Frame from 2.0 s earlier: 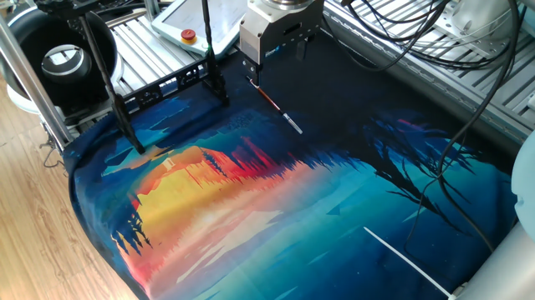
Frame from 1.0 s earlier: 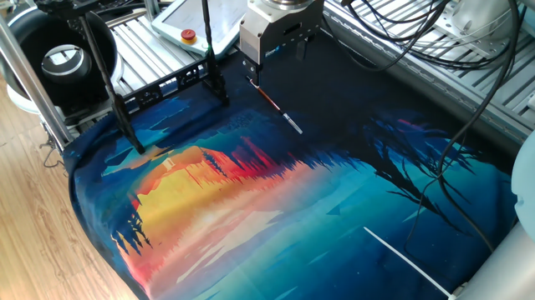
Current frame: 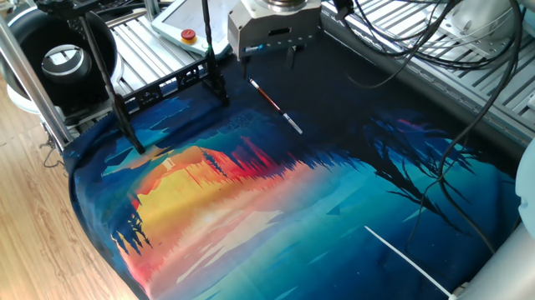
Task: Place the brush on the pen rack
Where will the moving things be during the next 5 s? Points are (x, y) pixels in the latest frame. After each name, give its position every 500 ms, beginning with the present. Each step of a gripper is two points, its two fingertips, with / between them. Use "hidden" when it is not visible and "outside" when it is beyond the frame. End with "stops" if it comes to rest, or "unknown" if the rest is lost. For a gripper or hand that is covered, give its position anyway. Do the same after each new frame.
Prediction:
gripper: (268, 73)/(271, 72) (275, 74)/(278, 73) (281, 73)/(284, 72) (275, 78)/(278, 77) (276, 81)/(279, 80) (280, 79)/(283, 78) (280, 76)/(283, 75) (279, 78)/(282, 77) (275, 70)/(278, 69) (264, 59)/(267, 57) (260, 76)/(267, 72)

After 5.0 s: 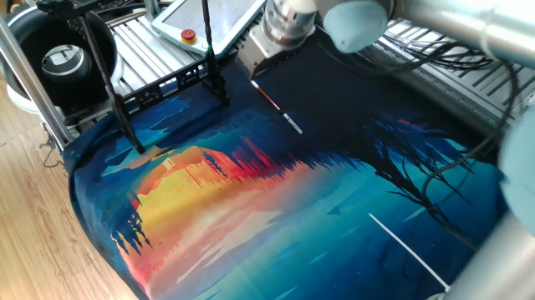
gripper: (260, 75)/(268, 72) (265, 81)/(272, 78) (264, 87)/(271, 84) (264, 92)/(271, 89) (264, 92)/(271, 89) (264, 95)/(271, 92) (266, 98)/(273, 95) stops

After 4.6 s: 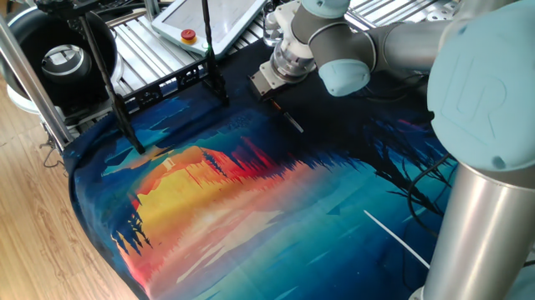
brown-handled brush with clear cap: (275, 104) (275, 95) (275, 86) (274, 74) (268, 58) (247, 46) (234, 44) (226, 42) (220, 38) (212, 31) (211, 31)
gripper: (270, 98)/(273, 97) (268, 93)/(270, 92) (266, 82)/(268, 81) (269, 66)/(271, 65) (264, 53)/(267, 53) (240, 39)/(242, 39) (224, 35)/(227, 34) (214, 30)/(217, 30) (207, 23)/(210, 22) (193, 9)/(196, 8) (194, 12)/(196, 11)

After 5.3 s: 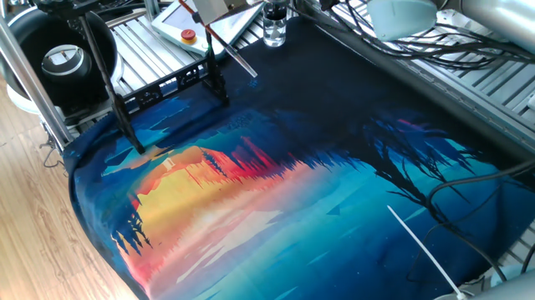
brown-handled brush with clear cap: (210, 30) (208, 26) (218, 33) (219, 37) (218, 38) (217, 39) (217, 40) (217, 41) (200, 47) (178, 46) (167, 48)
gripper: (193, 7)/(196, 7) (191, 1)/(193, 1) (202, 13)/(204, 12) (202, 16)/(204, 16) (199, 15)/(201, 15) (200, 18)/(202, 17) (203, 22)/(206, 21) (202, 23)/(204, 22) (203, 30)/(210, 28) (208, 42)/(222, 38) (239, 78)/(247, 76)

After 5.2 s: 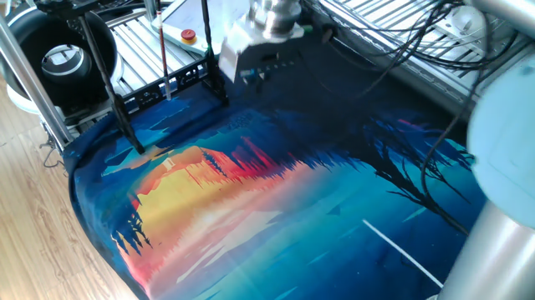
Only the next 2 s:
gripper: (248, 98)/(257, 96) (280, 113)/(283, 112) (296, 109)/(298, 107) (301, 110)/(303, 109) (296, 113)/(298, 112)

